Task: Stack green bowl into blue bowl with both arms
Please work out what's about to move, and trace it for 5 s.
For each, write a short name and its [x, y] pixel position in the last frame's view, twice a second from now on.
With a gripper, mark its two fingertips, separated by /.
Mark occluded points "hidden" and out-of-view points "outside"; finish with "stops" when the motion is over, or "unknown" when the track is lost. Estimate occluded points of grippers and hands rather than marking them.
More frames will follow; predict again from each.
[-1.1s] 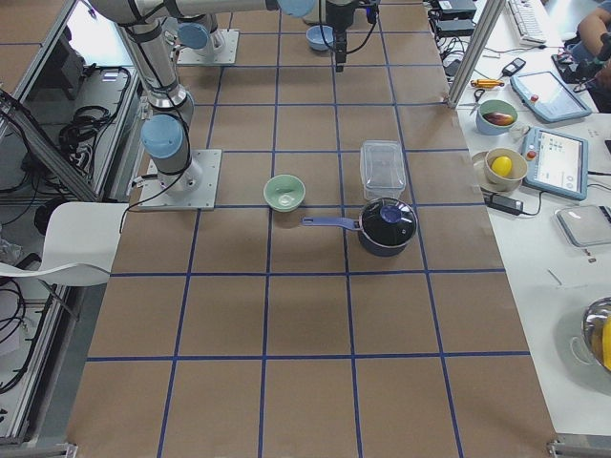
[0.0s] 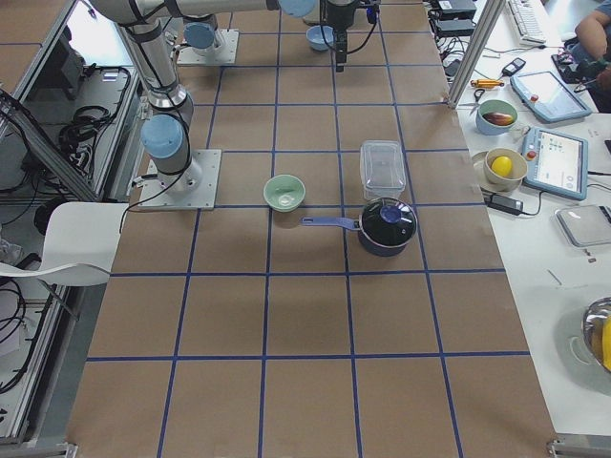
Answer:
green bowl: [284, 193] [284, 193] [284, 193] [284, 193] [284, 193] [284, 193] [283, 193] [283, 189] [301, 153] [319, 116] [332, 90]
blue bowl: [321, 38] [321, 38] [321, 39] [322, 59] [324, 79] [325, 93] stops
left gripper: [340, 72]/[339, 66] [340, 77]/[339, 72] [339, 86]/[339, 81] [323, 135]/[323, 128] [306, 183]/[308, 175] [292, 217]/[293, 207] [283, 216]/[284, 206] [285, 209]/[286, 204] [301, 170]/[302, 165] [316, 131]/[317, 127] [328, 102]/[329, 98]
right gripper: outside outside [327, 45]/[326, 41] [328, 65]/[327, 61] [329, 85]/[328, 81] [337, 88]/[336, 83] [355, 63]/[351, 54] outside outside outside outside

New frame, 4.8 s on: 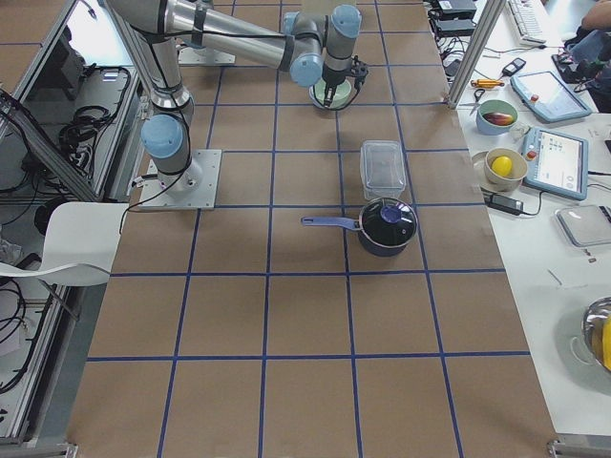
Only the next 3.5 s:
left gripper: [327, 105]/[327, 101] [331, 96]/[331, 92] [332, 92]/[333, 89] [329, 97]/[330, 94] [333, 90]/[334, 85] [338, 83]/[339, 76] [340, 77]/[340, 71] [342, 71]/[342, 65]

